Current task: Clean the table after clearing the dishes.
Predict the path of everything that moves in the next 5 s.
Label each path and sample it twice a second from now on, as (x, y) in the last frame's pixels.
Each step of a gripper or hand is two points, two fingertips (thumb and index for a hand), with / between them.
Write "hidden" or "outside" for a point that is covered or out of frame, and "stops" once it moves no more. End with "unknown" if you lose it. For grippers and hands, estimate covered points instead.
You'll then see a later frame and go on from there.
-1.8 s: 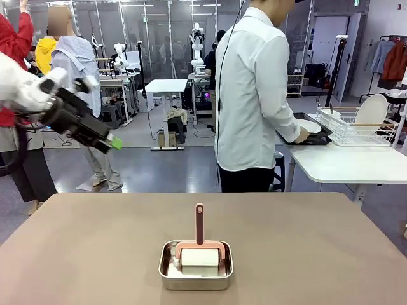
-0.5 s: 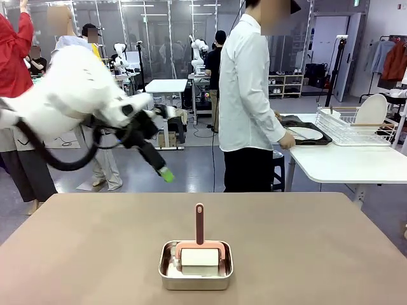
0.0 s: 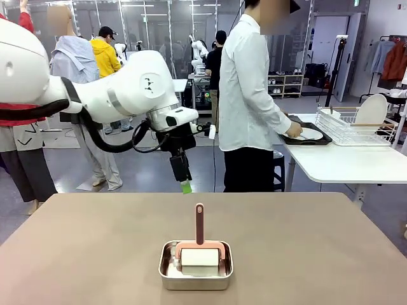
pink lint roller: (200, 244) (200, 244) (200, 244) (200, 244) (200, 244) (199, 243) (199, 242) (190, 204) (138, 203) (132, 210) (138, 216)
dark gray cloth: (287, 119) (285, 120) hidden hidden (300, 100) (302, 99) (303, 97) hidden (286, 100) (286, 102) (287, 105)
metal utensil: (299, 135) (300, 135) (300, 110) (300, 94) (302, 96) (305, 94) (308, 93) (316, 87) (326, 96) (324, 107) (323, 111)
hand on the left: (302, 130)/(299, 136) (303, 130)/(300, 136) (303, 111)/(304, 116) (300, 98)/(303, 102) (297, 97)/(298, 102) (297, 95)/(298, 99) (296, 92)/(298, 96) (309, 89)/(312, 93) (327, 92)/(327, 99) (326, 98)/(324, 105) (314, 111)/(311, 117)
robot's left gripper: (189, 193)/(191, 182) (198, 208)/(202, 196) (198, 220)/(202, 208) (201, 231)/(204, 220) (200, 234)/(201, 226) (201, 232)/(201, 230) (200, 231)/(201, 229) (193, 191)/(192, 189) (127, 183)/(123, 182) (130, 197)/(125, 198) (133, 200)/(128, 201)

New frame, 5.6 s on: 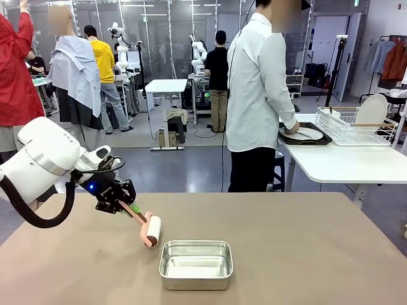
pink lint roller: (145, 225) (134, 227) (118, 229) (81, 229) (58, 229) (36, 223) (33, 197) (36, 193) (36, 193) (52, 182) (97, 169)
dark gray cloth: (289, 108) (295, 108) (300, 107) (300, 103) (305, 99) (300, 95) hidden (283, 102) (285, 104) (289, 107) (297, 110)
metal utensil: (301, 134) (304, 119) (305, 104) (299, 91) (308, 95) (305, 91) (321, 88) (328, 103) (328, 112) stops
hand on the left: (297, 128)/(294, 133) (298, 114)/(298, 118) (299, 99)/(300, 103) (297, 84)/(299, 89) (298, 93)/(299, 97) (297, 92)/(299, 95) (317, 90)/(319, 95) (331, 97)/(330, 105) (324, 115)/(322, 121) (315, 132)/(313, 139) (308, 123)/(306, 130)
robot's left gripper: (139, 212)/(134, 215) (134, 217)/(130, 221) (108, 220)/(105, 223) (72, 219)/(68, 222) (48, 218)/(44, 221) (26, 214)/(21, 217) (28, 176)/(22, 179) (27, 182)/(22, 184) (27, 181)/(22, 183) (35, 176)/(30, 178) (91, 147)/(88, 146)

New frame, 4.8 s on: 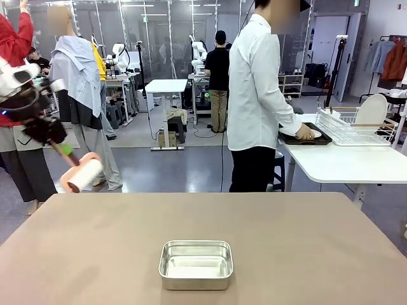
pink lint roller: (76, 165) (130, 175) (162, 194) (165, 200) (181, 226) (187, 234) (189, 239) (190, 243) stops
white plate: (301, 132) (298, 117) (310, 119) (306, 114) (305, 113) (305, 112) (321, 112) (348, 111) (359, 114) stops
dark gray cloth: (291, 110) (305, 111) (294, 111) (295, 108) (298, 106) (305, 106) (301, 107) (289, 110) (283, 111) (283, 119) (284, 122)
hand on the left: (313, 133)/(311, 139) (301, 109)/(299, 116) (308, 115)/(305, 121) (303, 110)/(300, 116) (302, 106)/(300, 113) (303, 105)/(300, 112) (323, 104)/(321, 107) (356, 104)/(357, 100) (370, 106)/(373, 100) (340, 122)/(337, 124) (308, 135)/(306, 141)
robot's left gripper: (72, 152)/(68, 152) (125, 160)/(125, 158) (159, 181)/(160, 177) (162, 185)/(164, 182) (181, 209)/(183, 205) (186, 222)/(187, 218) (194, 224)/(195, 221) (192, 231)/(193, 228) (191, 232)/(192, 224) (190, 226)/(192, 214) (189, 224)/(191, 210)

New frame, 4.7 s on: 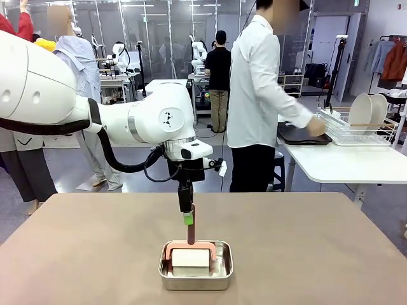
hand on the left: (324, 129)/(319, 135) (297, 139)/(297, 144) (270, 149)/(275, 153) (263, 151)/(264, 155) (248, 151)/(244, 156) (181, 157)/(178, 162) (166, 159)/(164, 164) (170, 170)/(167, 176) (171, 181)/(168, 186) (159, 182)/(156, 188) (157, 184)/(155, 189)
hand on the right: outside outside outside outside (261, 139)/(260, 145) (234, 153)/(235, 158) (226, 160)/(227, 165) (238, 174)/(240, 179) (240, 189)/(243, 193) (233, 188)/(237, 193) (226, 189)/(230, 194)
robot's left gripper: (189, 224)/(192, 210) (190, 224)/(192, 211) (190, 224)/(192, 211) (187, 206)/(184, 198) (147, 166)/(139, 175) (87, 158)/(85, 177) (27, 167)/(25, 188) outside stops

